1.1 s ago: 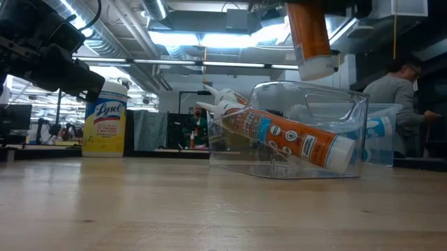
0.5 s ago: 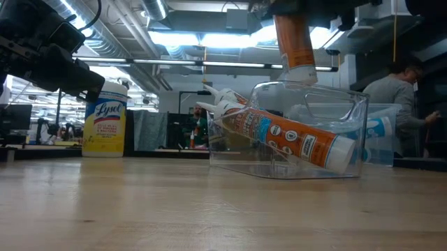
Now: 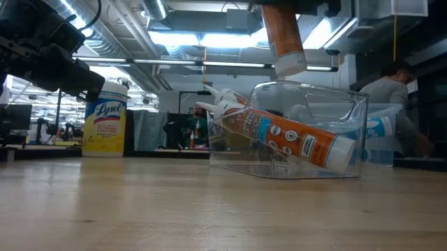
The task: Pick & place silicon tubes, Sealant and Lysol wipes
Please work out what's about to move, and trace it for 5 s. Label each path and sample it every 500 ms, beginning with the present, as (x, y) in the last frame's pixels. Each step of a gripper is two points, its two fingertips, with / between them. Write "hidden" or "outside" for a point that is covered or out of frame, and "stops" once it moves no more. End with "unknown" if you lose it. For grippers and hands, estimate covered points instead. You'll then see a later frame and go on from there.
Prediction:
orange silicone tube with white nozzle: (279, 15) (266, 6) (260, 3) (274, 2) (283, 10) (273, 42) (267, 74) (279, 104) (290, 119) stops
orange silicone tube with white nozzle: (281, 135) (281, 135) (281, 135) (281, 135) (281, 135) (281, 135) (280, 135) (275, 136) (265, 138) stops
robot's right gripper: (256, 1)/(269, 9) outside outside outside/(261, 6) (260, 9)/(272, 21) (249, 41)/(262, 49) (242, 81)/(256, 83) (251, 109)/(267, 108) (245, 98)/(265, 102) outside/(275, 31) outside

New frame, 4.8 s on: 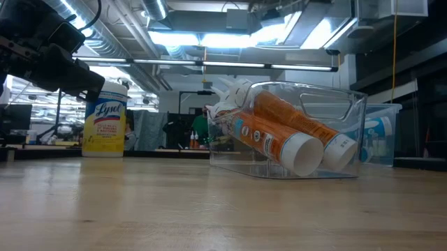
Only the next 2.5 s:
robot's right gripper: outside outside/(410, 11) outside/(436, 22) outside/(443, 14) outside/(403, 29) (428, 32)/(375, 46)

